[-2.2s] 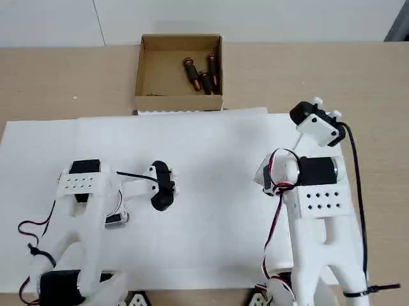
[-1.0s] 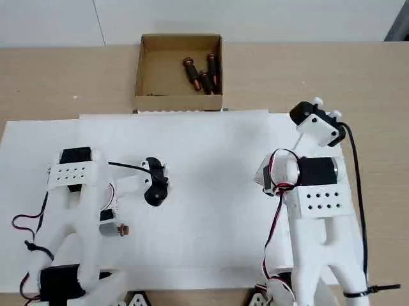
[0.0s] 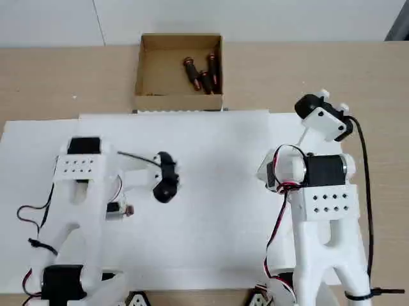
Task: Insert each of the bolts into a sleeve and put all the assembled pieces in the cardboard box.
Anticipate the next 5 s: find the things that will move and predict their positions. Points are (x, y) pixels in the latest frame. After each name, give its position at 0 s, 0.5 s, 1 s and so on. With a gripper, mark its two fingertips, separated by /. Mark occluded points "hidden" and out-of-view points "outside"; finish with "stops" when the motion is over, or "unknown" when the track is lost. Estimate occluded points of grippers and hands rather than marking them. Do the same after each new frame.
copper-coloured bolt: (112, 211) (137, 165) (146, 175) (155, 185) (164, 180) (171, 172) (178, 164) (180, 165) (186, 168) (194, 177) (201, 184)
left gripper: (120, 214)/(119, 207) (146, 164)/(143, 156) (152, 171)/(146, 165) (159, 178)/(148, 173) (163, 170)/(152, 169) (169, 161)/(157, 161) (174, 152)/(162, 154) (177, 153)/(165, 154) (185, 158)/(173, 158) (195, 170)/(183, 168) (205, 191)/(191, 181)
right gripper: (276, 170)/(286, 175) (272, 167)/(283, 171) (264, 172)/(276, 173) (256, 178)/(268, 175) (232, 180)/(243, 174) (211, 181)/(222, 174) (190, 182)/(200, 174) (190, 182)/(201, 174) stops

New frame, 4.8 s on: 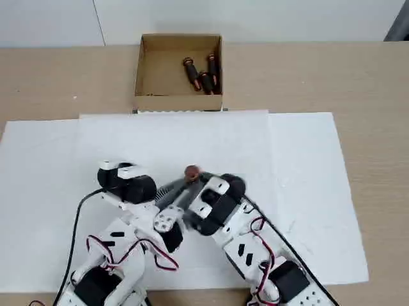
copper-coloured bolt: (199, 184) (203, 185) (212, 180) (228, 169) (240, 160) hidden hidden hidden (167, 87) (166, 91) (166, 91)
black cylindrical sleeve: (203, 188) (204, 186) (213, 180) (228, 170) (241, 161) hidden hidden hidden (169, 89) stops
left gripper: (201, 180)/(189, 177) (212, 208)/(195, 188) (160, 166)/(157, 165) (151, 168)/(147, 167) (144, 170)/(140, 169) stops
right gripper: (191, 181)/(203, 173) (192, 179)/(204, 171) (203, 175)/(215, 165) (218, 162)/(231, 154) (227, 143)/(240, 136) (210, 96)/(221, 91) (199, 87)/(214, 77) (188, 78)/(207, 64) (177, 69)/(201, 50) (176, 60)/(199, 47) (183, 51)/(204, 39)

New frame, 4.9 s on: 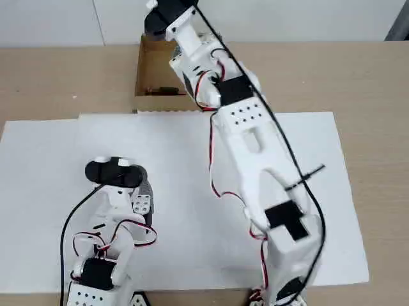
right gripper: (177, 49)/(201, 36) (207, 57)/(215, 52) (289, 88)/(296, 86) (297, 142)/(303, 140) (276, 182)/(281, 180) (269, 184)/(274, 183) (264, 186)/(269, 185) stops

